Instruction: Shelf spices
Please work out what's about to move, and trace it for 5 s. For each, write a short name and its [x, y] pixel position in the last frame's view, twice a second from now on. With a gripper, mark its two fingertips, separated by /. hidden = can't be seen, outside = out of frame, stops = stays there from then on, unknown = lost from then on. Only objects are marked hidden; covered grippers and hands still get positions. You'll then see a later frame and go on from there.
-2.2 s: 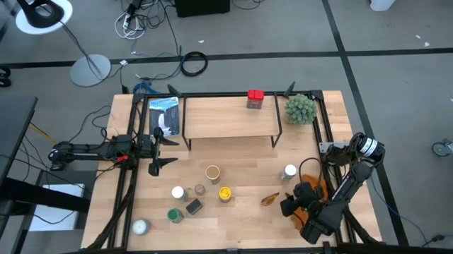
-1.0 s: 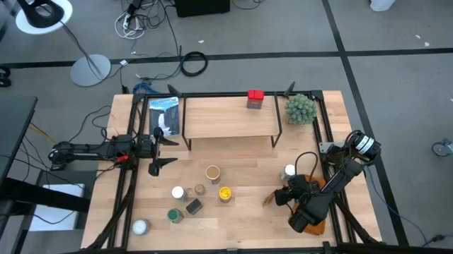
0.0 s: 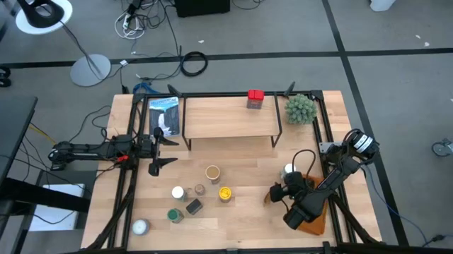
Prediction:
white-capped spice jar: [287, 172] [286, 172] [285, 171] [285, 171] [284, 170] [281, 163] [278, 154] [265, 142] [258, 126] [263, 115] hidden
robot's right gripper: [276, 183]/[291, 179] [278, 178]/[294, 175] [278, 175]/[290, 173] [280, 175]/[289, 173] [279, 174]/[288, 172] [277, 170]/[286, 168] [274, 160]/[283, 156] [260, 152]/[267, 147] [253, 132]/[260, 127] [262, 120]/[270, 116] [264, 115]/[273, 112]

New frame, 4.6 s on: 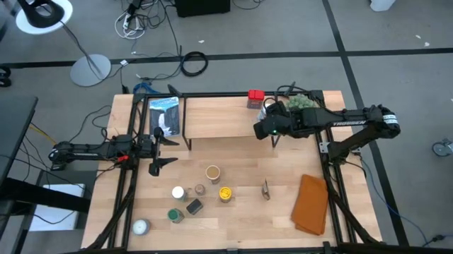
white-capped spice jar: [264, 114] hidden hidden hidden hidden hidden hidden hidden [270, 105] stops
robot's right gripper: [261, 120]/[270, 116] [265, 114]/[274, 112] [265, 112]/[275, 109] [263, 111]/[274, 109] [262, 111]/[273, 109] [261, 103]/[272, 101] [266, 101]/[277, 98] [265, 95]/[277, 93] [266, 112]/[277, 107] [264, 149]/[272, 141] [272, 174]/[277, 163]

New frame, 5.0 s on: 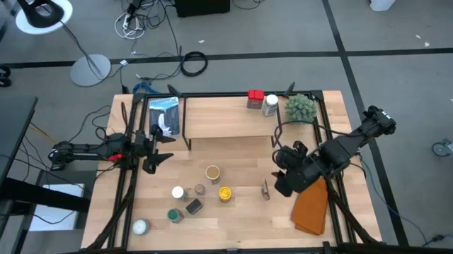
robot's left gripper: [175, 140]/[173, 154] [170, 125]/[171, 136] [170, 124]/[171, 134] [180, 135]/[179, 148] [192, 152]/[192, 165] [214, 174]/[212, 188] [219, 170]/[220, 183] [218, 167]/[220, 180] [218, 167]/[220, 187] [219, 181]/[216, 203] [209, 190]/[208, 212]
robot's right gripper: [272, 174]/[277, 163] [269, 180]/[274, 170] [271, 193]/[277, 185] [270, 193]/[275, 185] [269, 193]/[274, 185] [267, 190]/[272, 182] [265, 193]/[269, 184] [263, 193]/[268, 185] [263, 193]/[267, 184] [264, 195]/[268, 186] [266, 200]/[270, 190]

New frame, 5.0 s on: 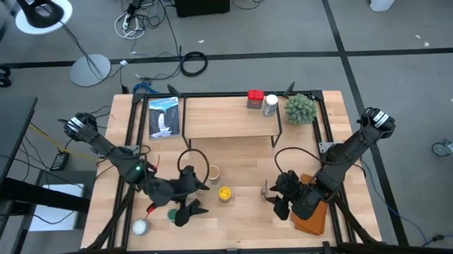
black rectangular spice tin: [194, 207] [194, 207] [194, 207] [194, 207] [194, 207] [196, 203] [200, 197] [205, 190] [220, 167] [235, 143] [251, 119]
robot's left gripper: [209, 190]/[208, 212] [206, 191]/[205, 212] [197, 190]/[201, 209] [192, 197]/[199, 214] [191, 197]/[198, 211] [193, 200]/[197, 207] [196, 200]/[199, 207] [206, 186]/[207, 195] [222, 145]/[223, 153] [233, 119]/[234, 127] [249, 115]/[250, 123]
robot's right gripper: [266, 200]/[270, 190] [268, 205]/[271, 195] [266, 211]/[269, 202] [276, 220]/[276, 212] [276, 220]/[277, 211] [276, 220]/[277, 211] [276, 219]/[276, 211] [276, 219]/[276, 210] [276, 219]/[276, 210] [275, 216]/[275, 207] [273, 213]/[274, 204]

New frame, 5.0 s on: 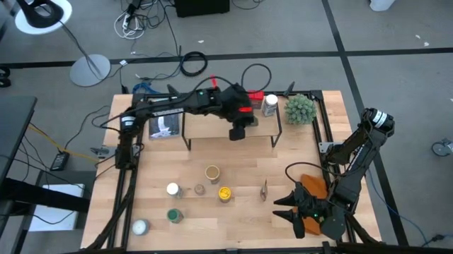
robot's left gripper: [249, 115]/[250, 123] [253, 108]/[254, 116] [252, 107]/[253, 117] [249, 102]/[251, 112] [249, 98]/[251, 109] [243, 116]/[245, 127] [217, 139]/[219, 151] [196, 151]/[197, 162] [192, 150]/[194, 160] [193, 151]/[195, 161] [198, 168]/[198, 178]
robot's right gripper: [273, 213]/[274, 204] [273, 212]/[274, 203] [273, 212]/[274, 203] [273, 212]/[274, 203] [273, 212]/[274, 203] [274, 212]/[275, 203] [269, 206]/[270, 197] [249, 182]/[252, 174] [234, 170]/[235, 162] [219, 173]/[220, 165] [219, 173]/[220, 162]

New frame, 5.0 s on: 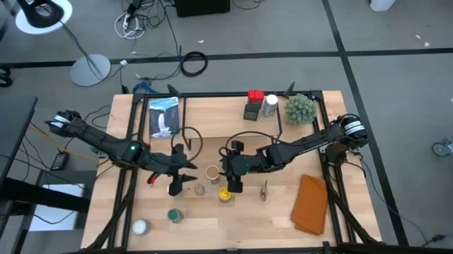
robot's left gripper: [198, 168]/[198, 178] [203, 171]/[203, 181] [205, 171]/[205, 181] [205, 168]/[205, 179] [203, 168]/[204, 180] [205, 169]/[206, 181] [207, 166]/[208, 178] stops

